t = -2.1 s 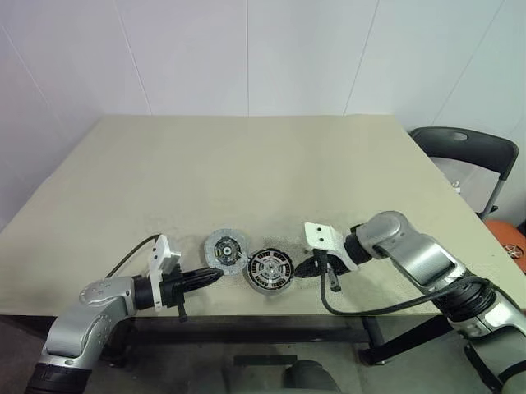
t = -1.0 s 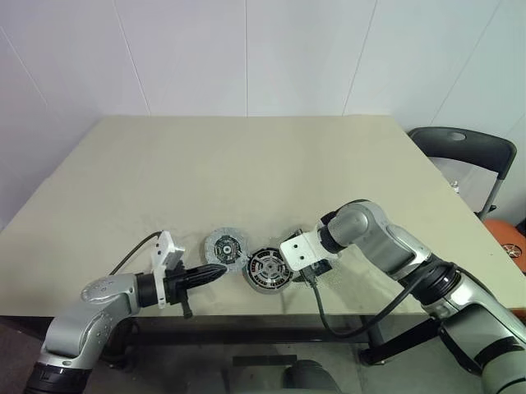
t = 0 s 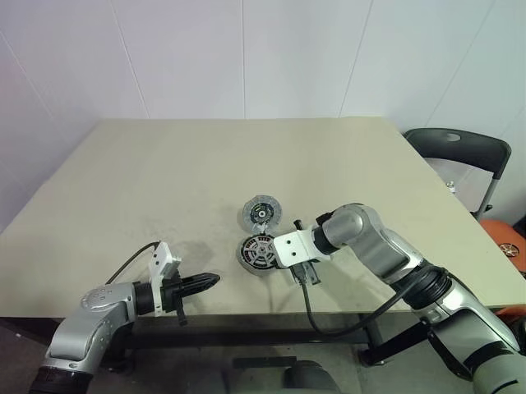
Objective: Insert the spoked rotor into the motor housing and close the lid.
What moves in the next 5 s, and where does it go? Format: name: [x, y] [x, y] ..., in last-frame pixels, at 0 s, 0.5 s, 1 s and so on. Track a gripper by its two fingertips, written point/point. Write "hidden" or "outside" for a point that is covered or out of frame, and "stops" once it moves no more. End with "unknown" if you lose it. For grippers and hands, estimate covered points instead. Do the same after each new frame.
grey motor housing with spoked rotor: [259, 254] [260, 254] [261, 242] [268, 232] [288, 253] [286, 264] stops
round grey motor lid: [262, 213] [263, 213] [288, 218] [309, 233] hidden hidden hidden [334, 256] [327, 253] [310, 249] [289, 254]
left gripper: [220, 277]/[218, 276] [219, 279]/[217, 277] [216, 286]/[214, 284] [216, 282]/[214, 281] [217, 280]/[215, 278] [221, 264]/[218, 263] [224, 262]/[221, 261] [226, 260]/[224, 259] [227, 261]/[225, 259] [224, 267]/[222, 265] [221, 269]/[219, 268]
right gripper: [274, 267]/[270, 244] [276, 269]/[277, 245] [277, 256]/[278, 232] [275, 250]/[279, 226] [292, 269]/[284, 243] [309, 276]/[304, 254] [338, 266]/[336, 251] [367, 256]/[367, 249] [360, 261]/[362, 257] [321, 247]/[323, 244] [280, 246]/[282, 243]

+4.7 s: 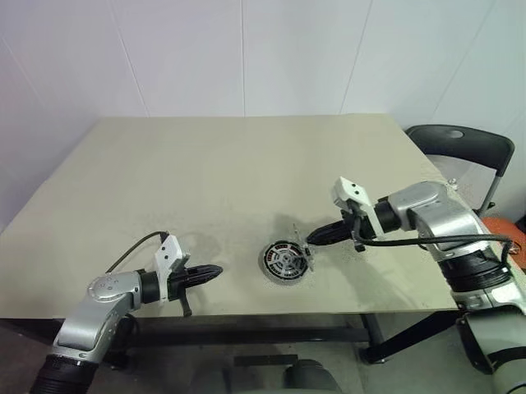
round grey motor lid: [303, 247] [289, 254] [287, 257] [286, 261] [287, 263] [289, 265] [291, 268] [293, 271] [292, 270] stops
right gripper: [306, 241]/[307, 239] [280, 251]/[284, 240] [275, 263]/[282, 239] [273, 269]/[280, 244] [277, 269]/[284, 245] [277, 263]/[282, 246] [277, 262]/[282, 248] [281, 273]/[287, 249] [281, 269]/[290, 241] [282, 269]/[290, 238] [282, 279]/[288, 246]

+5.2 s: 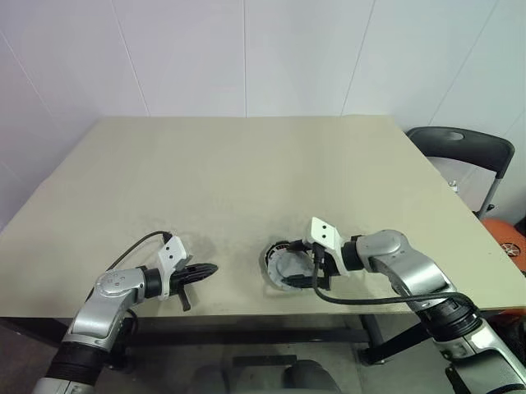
round grey motor lid: [290, 268] [290, 267] [290, 266] [286, 258] [286, 253] [288, 255] stops
left gripper: [218, 268]/[215, 266] [217, 267]/[215, 265] [217, 267]/[215, 265] [218, 266]/[215, 265] [219, 265]/[217, 264] [219, 265]/[217, 263] [219, 265]/[217, 263] [248, 242]/[246, 240] [263, 245]/[260, 243] [277, 248]/[275, 245] [276, 249]/[274, 247]
right gripper: [281, 281]/[286, 247] [278, 277]/[284, 245] [277, 275]/[283, 247] [273, 263]/[280, 239] [275, 257]/[283, 234] stops

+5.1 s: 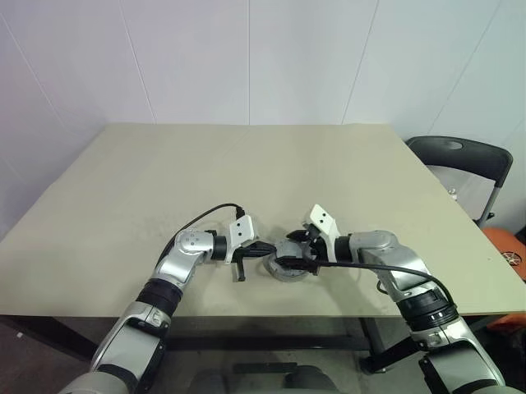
grey motor housing with spoked rotor: [288, 261] [289, 260] [290, 262] [285, 255] [272, 241] [277, 237] [279, 235] [289, 259] [298, 262] stops
round grey motor lid: [288, 258] [290, 257] [291, 258] [284, 251] [264, 239] [272, 233] [275, 230] [291, 255] [299, 257] stops
left gripper: [276, 250]/[274, 247] [277, 249]/[275, 246] [278, 249]/[275, 247] [270, 250]/[268, 248] [271, 254]/[269, 252] [276, 231]/[273, 229] [279, 218]/[276, 216] [293, 235]/[290, 233] [288, 240]/[286, 239] stops
right gripper: [275, 260]/[286, 236] [302, 254]/[311, 237] [299, 268]/[310, 260] [274, 265]/[285, 263] [264, 252]/[276, 247] [268, 254]/[281, 246] [270, 255]/[283, 245] [285, 284]/[296, 263] [298, 279]/[305, 263] [298, 270]/[304, 263] [298, 261]/[303, 262]

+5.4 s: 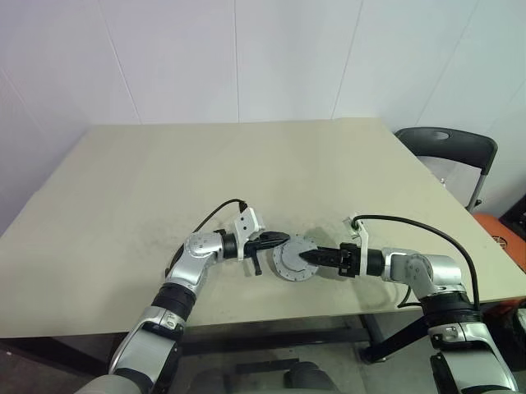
grey motor housing with spoked rotor: [296, 259] [286, 255] [288, 241] [296, 219] [297, 197] [296, 187] [291, 187] [288, 186] [284, 190] [283, 195] [279, 193]
round grey motor lid: [296, 258] [286, 254] [288, 239] [296, 215] [297, 192] [296, 182] [291, 183] [288, 182] [284, 187] [283, 192] [279, 190]
left gripper: [290, 237]/[288, 236] [280, 231]/[277, 230] [273, 227]/[270, 226] [277, 230]/[272, 226] [276, 224]/[261, 210] [278, 212]/[261, 205] [278, 206]/[272, 208] [277, 197]/[276, 205] [282, 190]/[277, 204] [284, 183]/[278, 201] [274, 180]/[270, 198]
right gripper: [298, 254]/[302, 262] [288, 247]/[292, 254] [290, 228]/[293, 239] [299, 205]/[298, 220] [305, 183]/[301, 201] [305, 173]/[300, 192] [299, 173]/[296, 192] [297, 172]/[293, 190] [292, 176]/[290, 194] [290, 181]/[288, 198] [285, 179]/[284, 196]

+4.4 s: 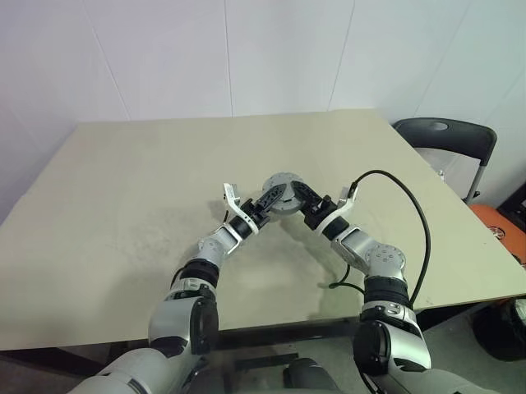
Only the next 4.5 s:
grey motor housing with spoked rotor: [284, 195] [279, 193] [277, 192] [255, 184] [188, 184] [154, 197] [133, 211] [117, 222] [131, 214] [135, 212]
round grey motor lid: [284, 192] [279, 190] [277, 189] [255, 181] [188, 181] [154, 194] [133, 208] [116, 220] [131, 211] [134, 209]
left gripper: [286, 184]/[279, 201] [276, 180]/[272, 198] [271, 178]/[268, 197] [248, 172]/[247, 190] [179, 173]/[185, 191] [146, 185]/[153, 202] [127, 197]/[135, 214] [108, 212]/[120, 227] [127, 174]/[106, 188] [170, 161]/[137, 164]
right gripper: [291, 181]/[288, 199] [286, 179]/[285, 197] [285, 174]/[283, 194] [283, 170]/[283, 189] [283, 169]/[283, 187] [281, 170]/[282, 187] [280, 171]/[281, 188] [278, 176]/[280, 191] [278, 178]/[283, 191] [288, 174]/[291, 183]

